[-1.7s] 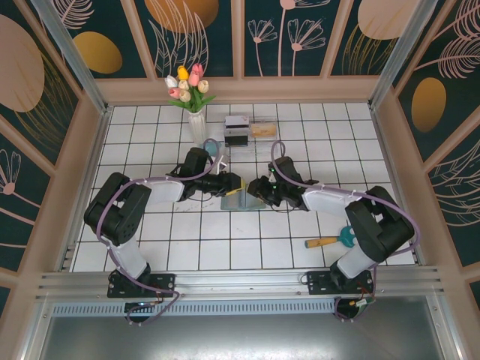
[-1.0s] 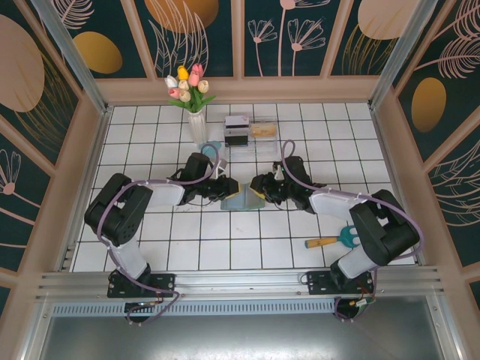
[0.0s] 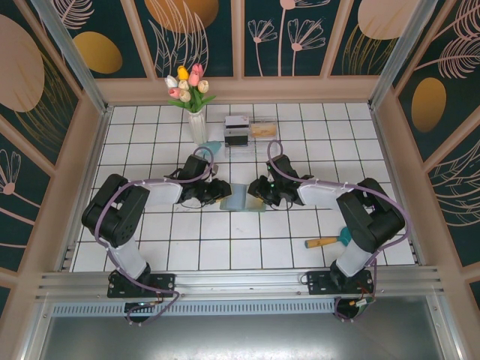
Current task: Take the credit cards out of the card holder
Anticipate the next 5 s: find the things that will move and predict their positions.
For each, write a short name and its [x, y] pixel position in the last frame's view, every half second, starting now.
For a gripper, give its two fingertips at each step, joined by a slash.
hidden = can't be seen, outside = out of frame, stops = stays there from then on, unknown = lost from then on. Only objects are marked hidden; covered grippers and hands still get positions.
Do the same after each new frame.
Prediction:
robot's left gripper: [226, 195]/[231, 192] [228, 194]/[235, 192] [234, 198]/[239, 196] [241, 197]/[246, 195] [249, 195]/[253, 193] [254, 197]/[260, 195] [252, 198]/[253, 198] [232, 188]/[240, 187] [229, 195]/[238, 194] [231, 198]/[240, 196] [241, 197]/[248, 195]
robot's right gripper: [248, 190]/[253, 193] [248, 192]/[254, 195] [248, 192]/[253, 195] [248, 192]/[253, 194] [254, 184]/[257, 186] [261, 177]/[265, 180] [259, 188]/[261, 189] [260, 192]/[262, 194] stops

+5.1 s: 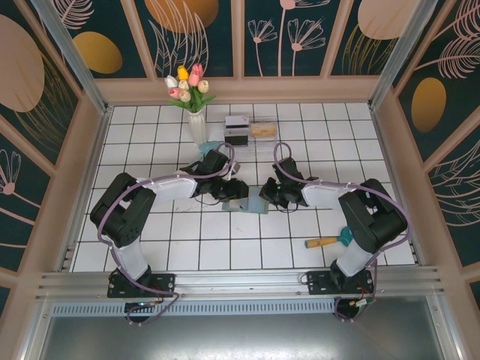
robot's right gripper: [260, 193]/[262, 194] [254, 187]/[258, 189] [257, 183]/[261, 186] [259, 180]/[263, 183] [254, 188]/[258, 190] [256, 193]/[259, 194] stops

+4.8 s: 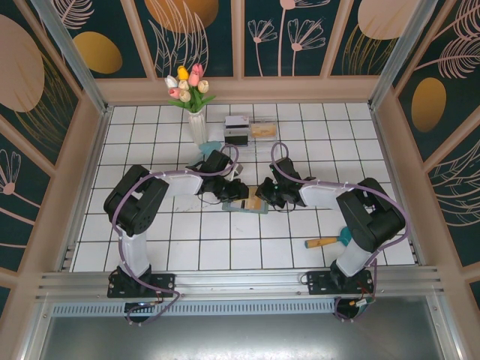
orange credit card: [253, 197] [248, 195] [243, 193] [236, 182] [238, 156] [241, 141] [243, 141] [248, 136] [255, 127] [259, 124] [260, 126]
robot's left gripper: [246, 198]/[250, 197] [245, 196]/[245, 196] [237, 192]/[237, 192] [229, 181]/[229, 181] [234, 153]/[234, 153] [235, 141]/[235, 141] [235, 142]/[235, 141] [204, 141]/[214, 131] [184, 153]/[200, 141] [186, 158]/[202, 147] [188, 163]/[204, 151]
robot's right gripper: [256, 192]/[259, 194] [257, 192]/[260, 194] [257, 191]/[260, 193] [258, 176]/[263, 179] [252, 156]/[258, 160] [250, 142]/[250, 144] [249, 142]/[249, 142] [258, 125]/[259, 125] [265, 118]/[266, 117] [267, 122]/[267, 121] [266, 124]/[266, 123]

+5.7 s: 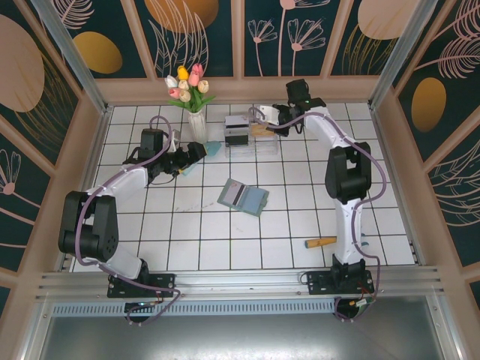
robot's right gripper: [265, 124]/[265, 123] [266, 125]/[266, 124] [266, 124]/[266, 124] [264, 124]/[264, 123] [264, 123]/[264, 120] [265, 122]/[265, 118] [265, 125]/[265, 119] [266, 121]/[266, 116] [266, 121]/[266, 114] [265, 123]/[265, 114] [256, 129]/[261, 118]

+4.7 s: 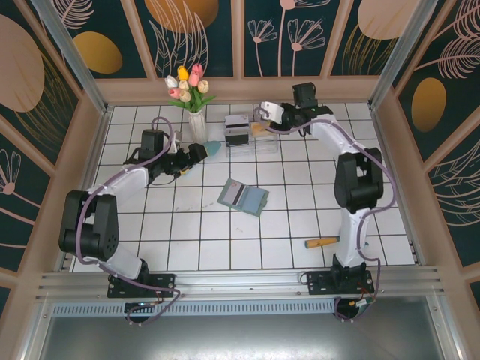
robot's left gripper: [192, 164]/[207, 153] [197, 170]/[214, 161] [210, 182]/[228, 175] [214, 189]/[228, 183] [215, 189]/[228, 184] [226, 195]/[229, 194] [229, 197]/[230, 197] stops
robot's right gripper: [265, 123]/[266, 113] [250, 138]/[259, 130] [255, 179]/[264, 182] [238, 201]/[247, 206] [250, 202]/[260, 207] [241, 194]/[246, 197] stops

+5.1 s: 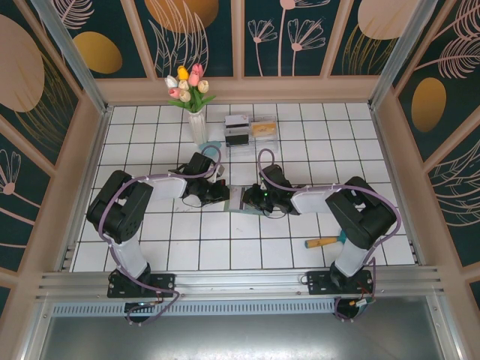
white card with black stripe: [238, 198] [238, 198] [239, 199] [240, 199] [241, 200] [241, 199] [241, 198] [245, 194] [254, 176] [259, 159] [249, 147]
robot's left gripper: [229, 197]/[230, 197] [228, 197]/[229, 197] [227, 197]/[229, 197] [227, 194]/[229, 194] [232, 195]/[233, 195] [232, 196]/[232, 196] [232, 196]/[232, 196] [231, 196]/[232, 196] [233, 183]/[237, 182] [214, 143]/[230, 138] [220, 133]/[232, 132]
robot's right gripper: [241, 197]/[244, 199] [242, 197]/[242, 198] [246, 196]/[247, 197] [247, 198]/[248, 199] [246, 200]/[248, 200] [244, 197]/[248, 199] [241, 197]/[244, 199] [250, 197]/[251, 197] [261, 188]/[261, 188] [262, 155]/[263, 155] [250, 132]/[250, 132]

